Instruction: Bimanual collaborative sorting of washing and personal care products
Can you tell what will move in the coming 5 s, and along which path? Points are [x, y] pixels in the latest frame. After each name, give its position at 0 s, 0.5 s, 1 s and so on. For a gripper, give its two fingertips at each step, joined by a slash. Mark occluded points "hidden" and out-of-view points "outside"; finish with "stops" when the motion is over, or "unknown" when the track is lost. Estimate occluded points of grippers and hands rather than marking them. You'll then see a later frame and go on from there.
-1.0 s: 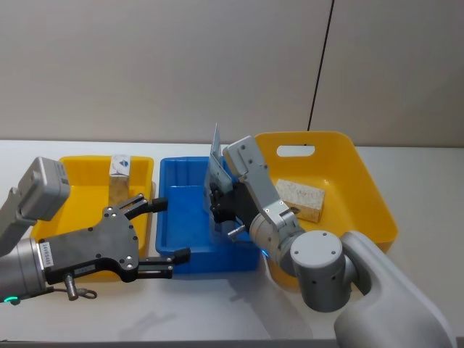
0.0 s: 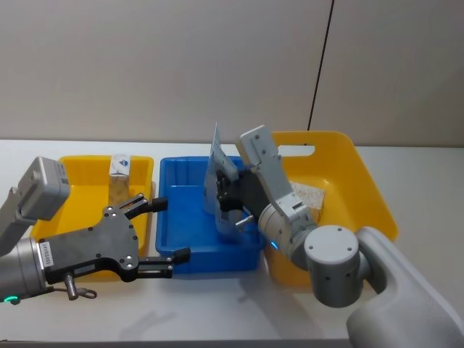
light blue and white refill pouch: [228, 195] [249, 164] [271, 134] [294, 109] [311, 113] [316, 133] [322, 159] [336, 185] [350, 211] [359, 227] [359, 227]
robot's right gripper: [221, 170]/[227, 167] [232, 145]/[238, 142] [258, 109]/[264, 107] [301, 84]/[308, 82] [316, 89]/[323, 88] [318, 113]/[324, 110] [318, 138]/[324, 136] [318, 150]/[325, 147] [307, 157]/[333, 145] [301, 162]/[340, 143] [296, 165]/[335, 145]

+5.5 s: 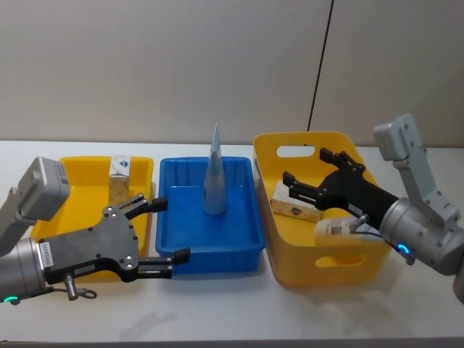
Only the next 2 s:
robot's right gripper: [285, 175]/[321, 150] [274, 203]/[305, 170] [262, 229]/[291, 190] [257, 239]/[284, 198] [255, 242]/[282, 200]

